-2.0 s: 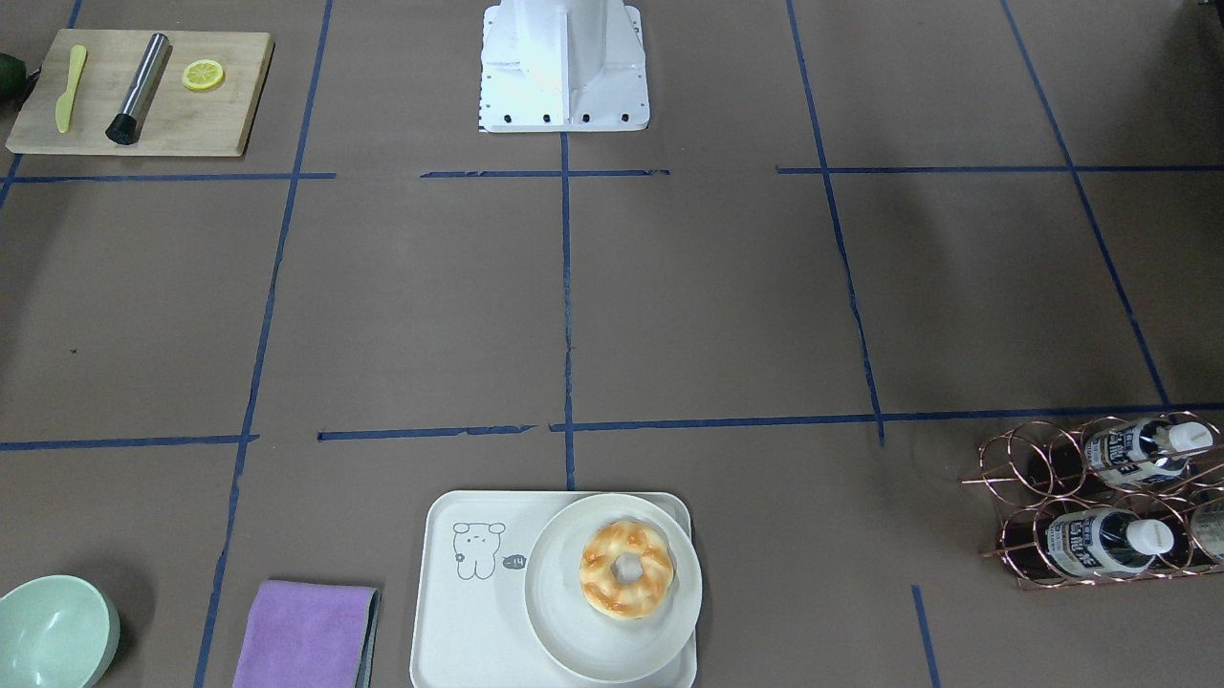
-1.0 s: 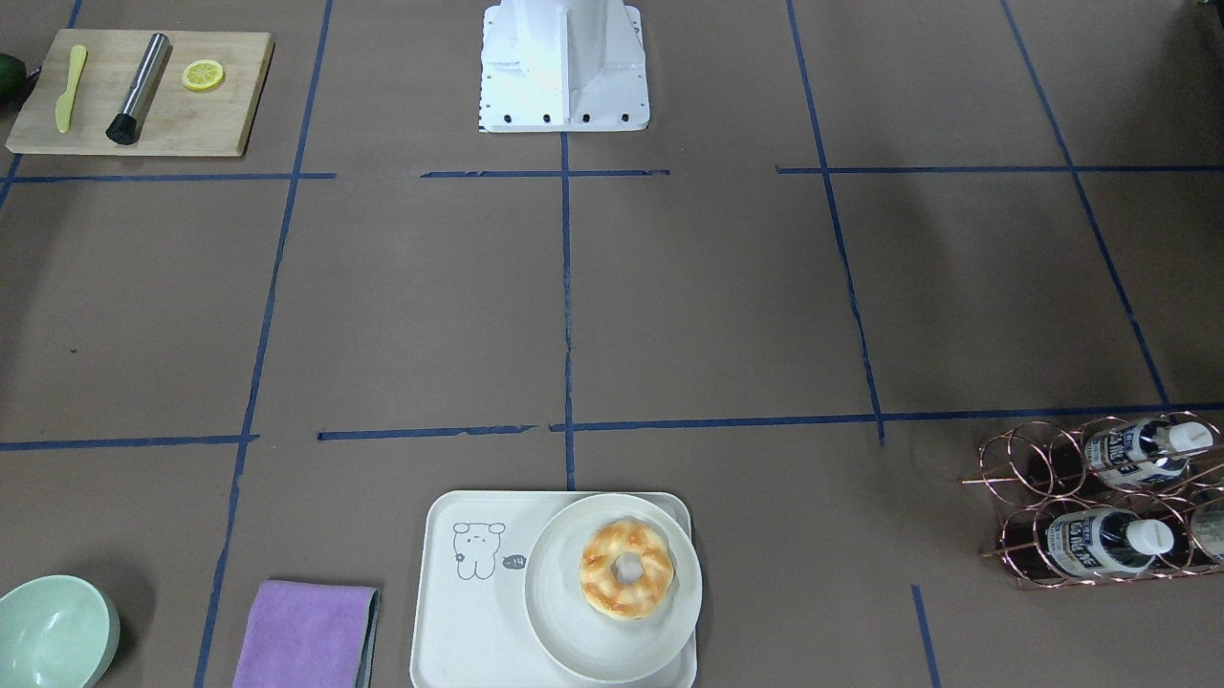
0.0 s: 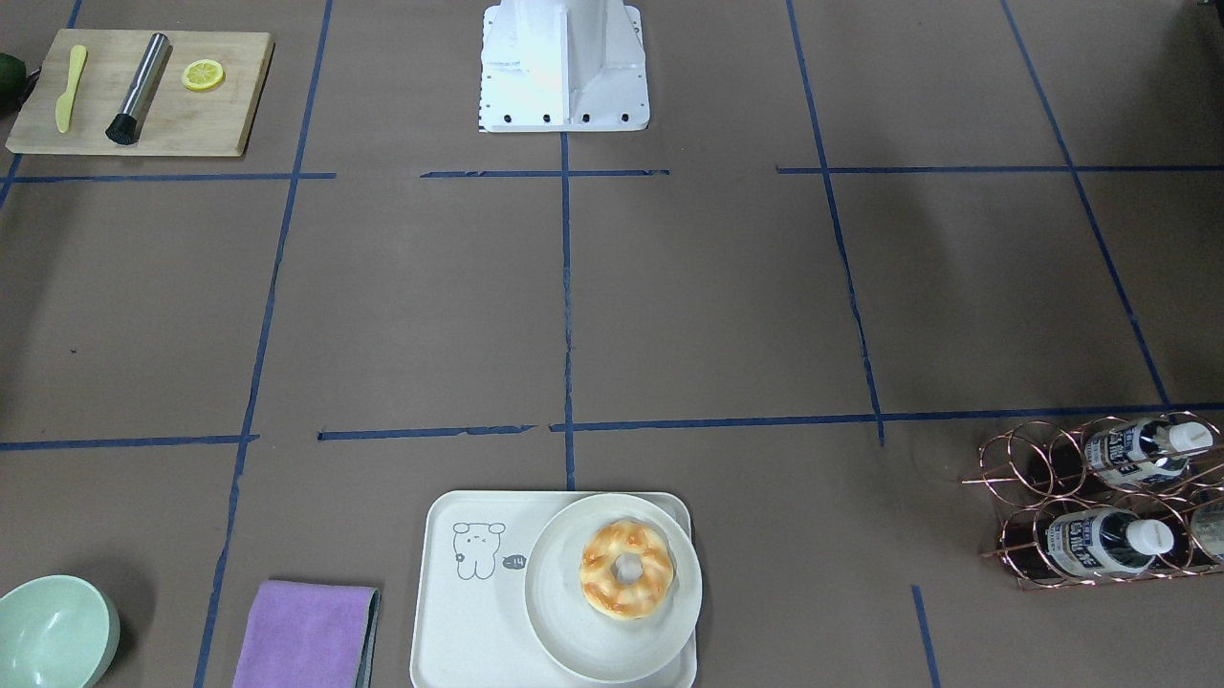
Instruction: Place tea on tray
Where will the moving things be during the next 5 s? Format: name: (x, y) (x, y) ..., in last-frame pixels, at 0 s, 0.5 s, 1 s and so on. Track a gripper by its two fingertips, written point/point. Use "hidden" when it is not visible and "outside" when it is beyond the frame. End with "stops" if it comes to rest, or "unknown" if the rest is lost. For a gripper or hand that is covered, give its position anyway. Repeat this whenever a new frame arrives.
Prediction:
dark tea bottle with white cap: (1126, 453) (1126, 453) (1126, 453) (1126, 453) (1126, 453) (1126, 453) (1126, 453) (1127, 453) (1129, 452) (1132, 451) (1154, 449)
robot's left gripper: outside outside outside/(1180, 299) outside/(1180, 361) outside/(1166, 422) outside/(1159, 432) (1216, 447)/(1147, 445) (1212, 451)/(1146, 449) (1192, 454)/(1158, 453) (1202, 453)/(1170, 452) outside/(1219, 453)

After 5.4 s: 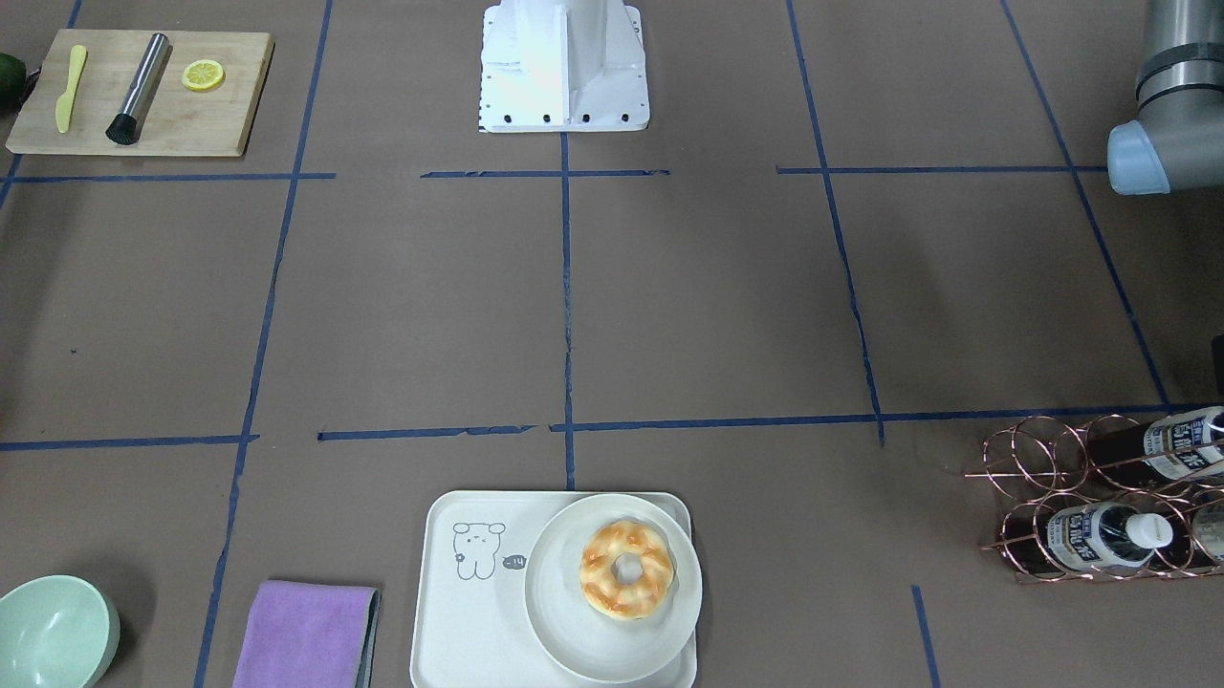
dark tea bottle with white cap: (1172, 447) (1188, 391) (1149, 340) (979, 299) (810, 259) (705, 262) (625, 281) (579, 293) (574, 299) stops
robot's left gripper: outside outside outside (1166, 252)/(1130, 250) (890, 241)/(856, 237) (691, 224)/(660, 221) (620, 261)/(590, 259) (594, 283)/(564, 281) stops

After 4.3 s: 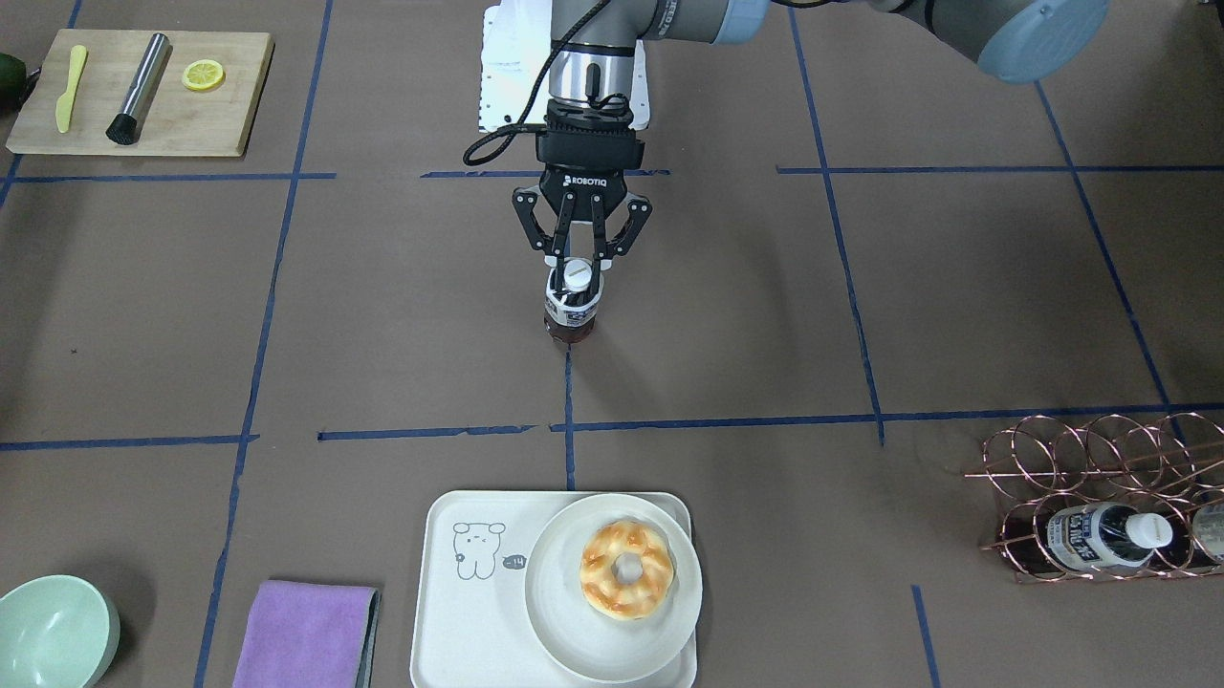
robot's left gripper: (590, 289)/(560, 287) (589, 289)/(559, 287) (596, 289)/(556, 286) (617, 272)/(535, 264) (671, 253)/(585, 243) (814, 282)/(728, 284) (1006, 309)/(914, 315) (1195, 289)/(1094, 291) outside/(1177, 256) outside/(1214, 240) outside/(1218, 237)
robot's right gripper: outside outside outside outside outside outside (146, 296)/(56, 308) (370, 267)/(280, 273) (536, 212)/(449, 217) (629, 216)/(546, 217) (627, 241)/(546, 240)

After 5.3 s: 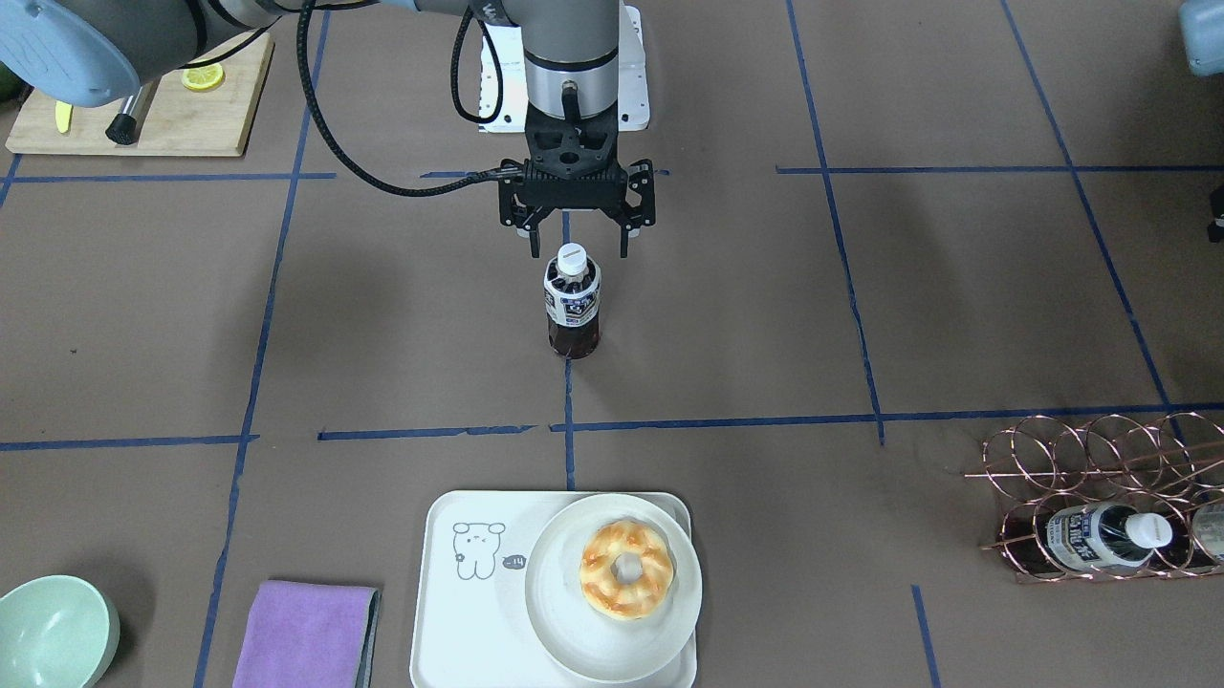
dark tea bottle with white cap: (572, 304) (572, 304) (566, 312) (546, 341) (525, 370) (502, 438) (478, 506) (454, 574) (455, 583) stops
robot's right gripper: (617, 252)/(537, 251) (596, 264)/(531, 263) (582, 269)/(543, 268) (571, 275)/(542, 275) (524, 333)/(491, 332) (446, 473)/(410, 472) (429, 559)/(391, 559) (434, 558)/(398, 558) (434, 556)/(397, 555) (457, 552)/(367, 552) (394, 489)/(287, 495)

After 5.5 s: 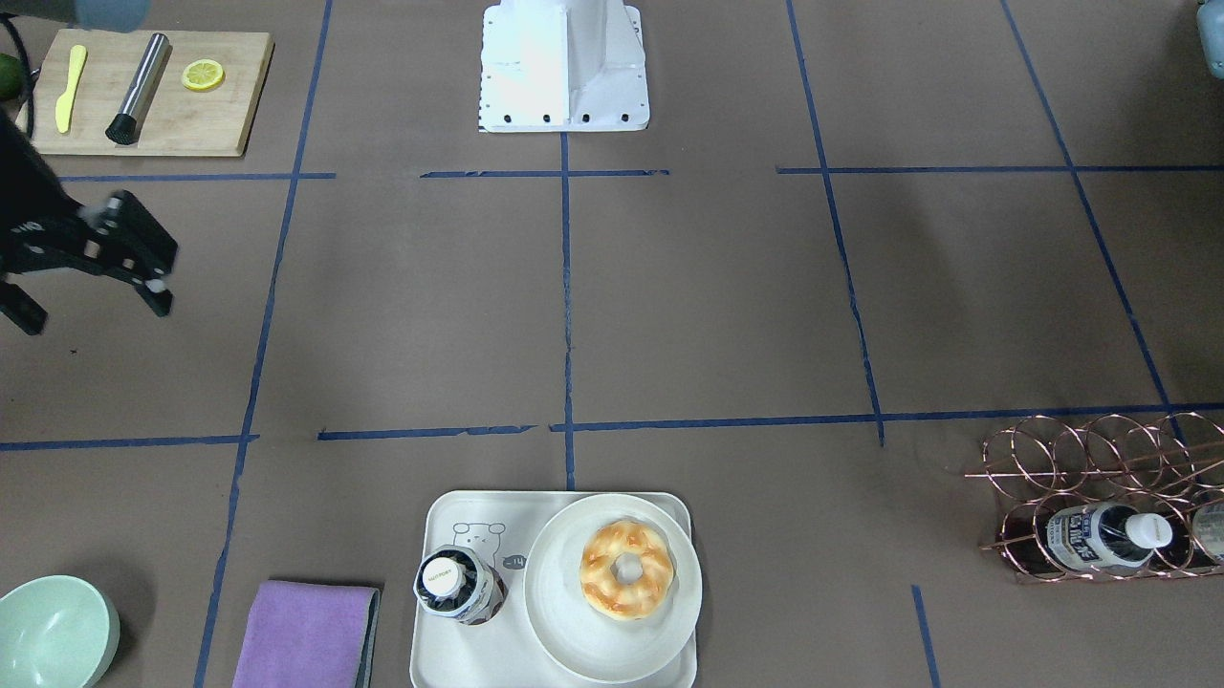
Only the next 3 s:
robot's right gripper: (160, 296)/(46, 311) outside outside outside outside stops

